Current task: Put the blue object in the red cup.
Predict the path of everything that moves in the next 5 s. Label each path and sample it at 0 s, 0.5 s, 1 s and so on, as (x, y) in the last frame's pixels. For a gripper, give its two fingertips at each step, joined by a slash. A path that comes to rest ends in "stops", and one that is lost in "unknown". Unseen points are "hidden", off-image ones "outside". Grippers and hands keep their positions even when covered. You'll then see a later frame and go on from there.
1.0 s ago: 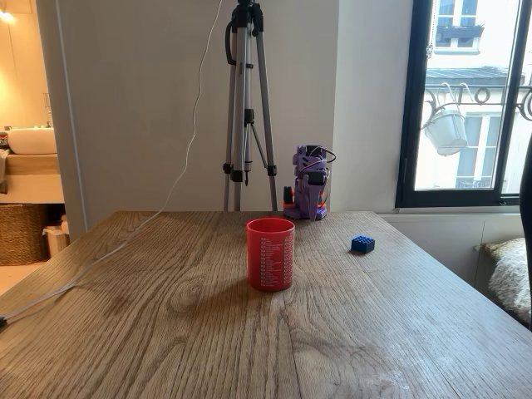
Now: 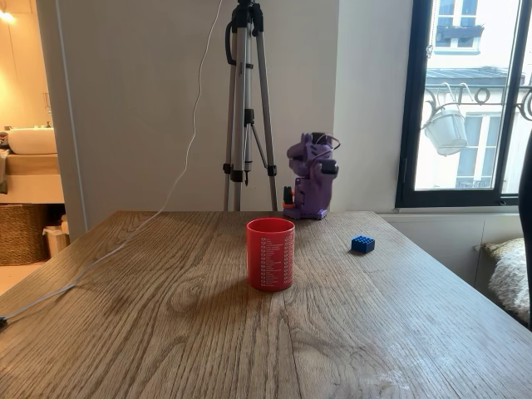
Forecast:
blue toy brick: (362, 244) (362, 244) (362, 244) (362, 244) (362, 244) (359, 243) (357, 242) (357, 235) (367, 206) (346, 198) (303, 204)
purple robot gripper: (319, 212)/(323, 212) (339, 219)/(344, 218) (359, 226)/(365, 225) (357, 230)/(373, 232) (351, 234)/(377, 239) (349, 237)/(372, 242) (347, 240)/(368, 245) (348, 237)/(367, 241) (358, 211)/(380, 210) (336, 203)/(357, 202) (293, 208)/(312, 210)

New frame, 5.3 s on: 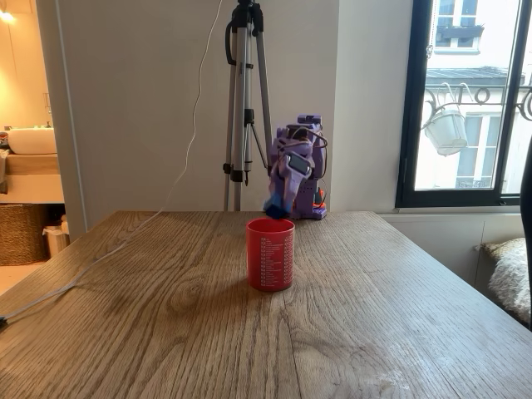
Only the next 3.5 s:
purple robot gripper: (267, 210)/(284, 214) (266, 212)/(278, 214) (266, 213)/(273, 214) (277, 213)/(281, 213) (294, 213)/(298, 213) (308, 214)/(311, 214) (307, 217)/(310, 217) (306, 219)/(309, 219)

